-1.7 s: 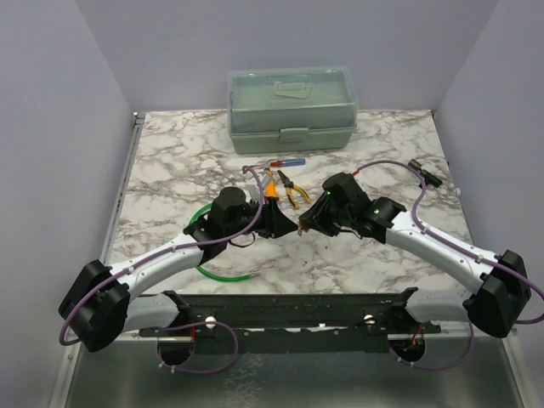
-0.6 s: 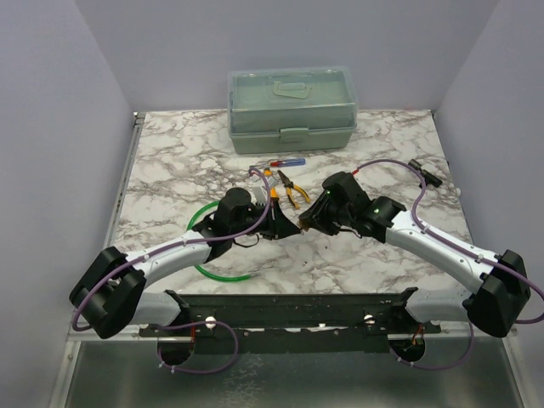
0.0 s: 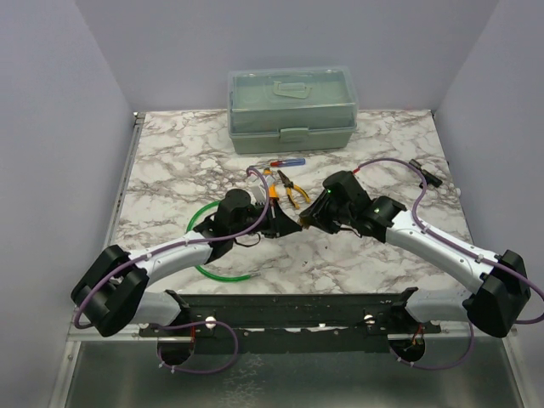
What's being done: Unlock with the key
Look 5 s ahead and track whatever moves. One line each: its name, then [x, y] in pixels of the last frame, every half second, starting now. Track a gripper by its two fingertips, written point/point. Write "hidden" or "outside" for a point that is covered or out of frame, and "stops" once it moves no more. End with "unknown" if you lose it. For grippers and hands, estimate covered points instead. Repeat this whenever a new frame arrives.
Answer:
brass padlock: [305, 221] [305, 219] [304, 216] [301, 213] [300, 212] [299, 211] [299, 209] [298, 208] [298, 208] [299, 208] [302, 209]
robot's left gripper: [300, 225]/[300, 225] [296, 226]/[302, 228] [295, 225]/[302, 228] [298, 220]/[304, 222] [300, 217]/[300, 217] [297, 212]/[298, 212] [299, 216]/[299, 216] [298, 218]/[298, 218] [299, 217]/[299, 217] [301, 218]/[301, 218] [299, 213]/[300, 221]
robot's right gripper: [303, 216]/[310, 222] [303, 215]/[311, 221] [301, 211]/[309, 216] [298, 212]/[305, 216] [296, 210]/[304, 214] [299, 205]/[314, 210] [303, 208]/[309, 203] [304, 210]/[307, 205] [298, 212]/[300, 208] [295, 210]/[295, 209] [300, 211]/[300, 210]

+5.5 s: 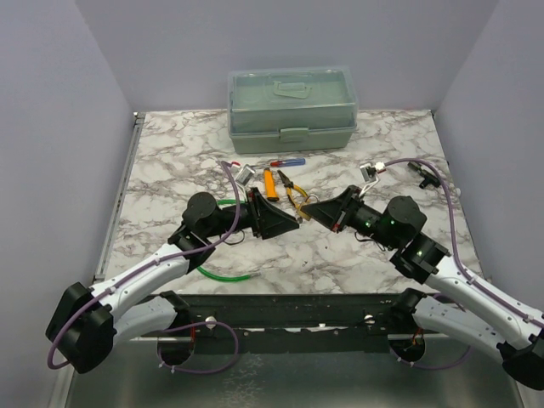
robot's left gripper: [295, 218]/[298, 222] [298, 218]/[300, 221] [299, 219]/[300, 220] [299, 216]/[299, 216] [298, 213]/[298, 213] [299, 214]/[300, 214] [298, 215]/[300, 216] [287, 215]/[301, 226] [282, 218]/[296, 232] [290, 221]/[293, 230] [296, 225]/[296, 230]
robot's right gripper: [304, 207]/[304, 206] [302, 207]/[303, 207] [300, 207]/[301, 207] [300, 205]/[301, 205] [300, 204]/[301, 204] [302, 205]/[303, 205] [302, 206]/[303, 206] [299, 208]/[300, 208] [301, 206]/[302, 206] [303, 212]/[304, 211] [298, 217]/[298, 217]

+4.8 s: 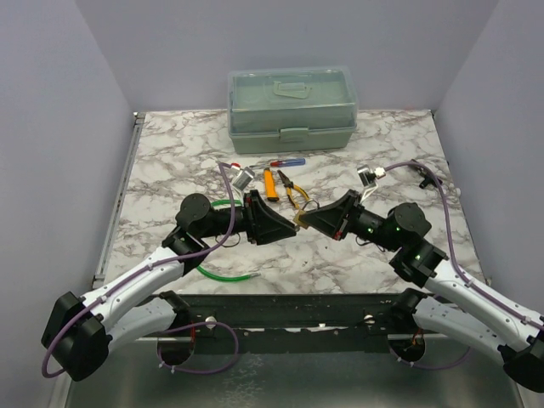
brass padlock: [303, 216] [300, 219] [300, 219] [300, 218] [298, 218] [297, 218] [295, 218] [293, 219] [292, 221] [292, 224] [293, 227]
small silver key: [296, 228] hidden hidden [292, 234] [291, 233] [290, 232] [289, 233] [287, 233] [286, 235] [286, 237] [287, 241]
robot's left gripper: [295, 225]/[296, 230] [296, 225]/[296, 231] [297, 225]/[297, 228] [297, 226]/[297, 226] [295, 224]/[295, 224] [294, 225]/[294, 225] [292, 225]/[292, 225] [292, 226]/[292, 226] [290, 227]/[290, 227] [291, 232]/[291, 232] [291, 236]/[291, 236]
robot's right gripper: [301, 215]/[301, 215] [297, 219]/[297, 218] [295, 222]/[295, 221] [295, 226]/[297, 218] [297, 216]/[304, 208] [299, 210]/[301, 209] [295, 211]/[299, 208] [284, 210]/[289, 207] [292, 206]/[299, 201] [295, 210]/[305, 202] [288, 216]/[293, 210]

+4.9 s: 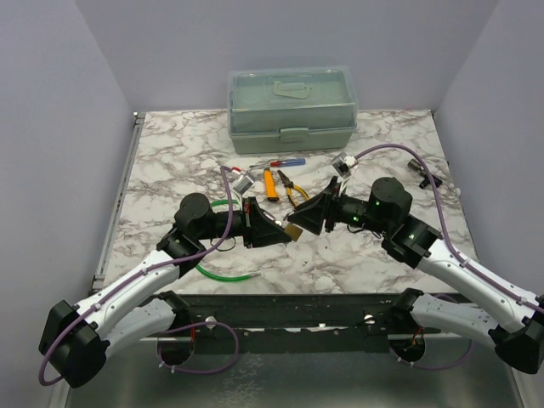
brass padlock: [292, 228] [293, 226] [294, 224] [297, 222] [311, 236] [319, 256] [312, 247] [309, 243] stops
small silver key: [286, 241] [288, 241] [288, 238] [291, 236] [305, 248] [314, 266] [308, 257] [305, 253] stops
robot's left gripper: [291, 236]/[291, 236] [292, 233]/[292, 233] [292, 230]/[292, 230] [283, 224]/[292, 232] [265, 216]/[280, 226] [250, 217]/[268, 226] [248, 216]/[266, 225] [247, 216]/[265, 225] [246, 216]/[265, 224] [231, 207]/[257, 216] [184, 196]/[216, 194]
robot's right gripper: [288, 216]/[294, 208] [290, 214]/[290, 214] [291, 212]/[291, 212] [297, 212]/[297, 212] [313, 226]/[313, 226] [325, 252]/[325, 253] [314, 237]/[314, 237] [305, 231]/[308, 231] [298, 222]/[314, 223] [312, 191]/[336, 188] [350, 184]/[375, 189]

